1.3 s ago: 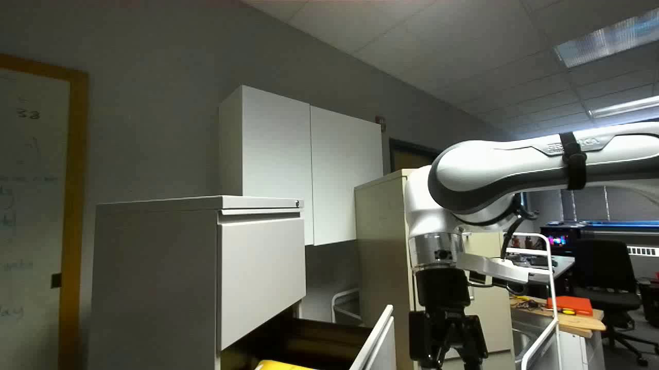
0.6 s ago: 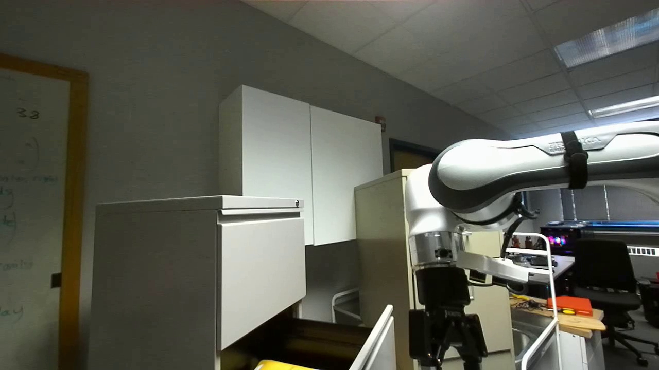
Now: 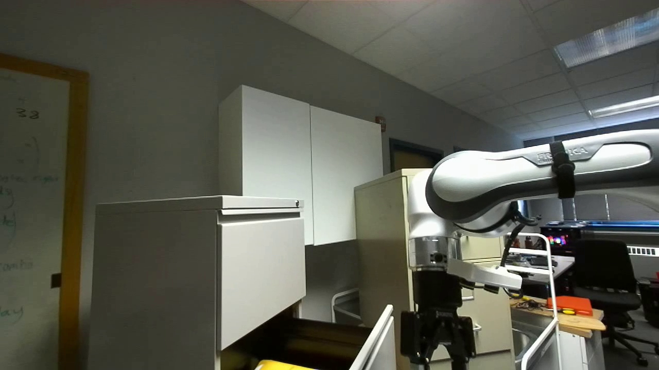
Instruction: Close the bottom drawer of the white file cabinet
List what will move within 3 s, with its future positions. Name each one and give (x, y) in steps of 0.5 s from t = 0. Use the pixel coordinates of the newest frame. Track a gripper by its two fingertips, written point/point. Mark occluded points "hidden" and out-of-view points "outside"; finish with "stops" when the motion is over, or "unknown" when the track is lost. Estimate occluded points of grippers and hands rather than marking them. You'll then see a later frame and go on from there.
white file cabinet drawer: (325, 347) (325, 348) (324, 348) (318, 349) (302, 351) (281, 353) (265, 355)
gripper: outside outside (394, 368)/(394, 367) (367, 358)/(366, 358) (341, 355)/(341, 355) (306, 349)/(306, 349) (267, 342)/(267, 342)

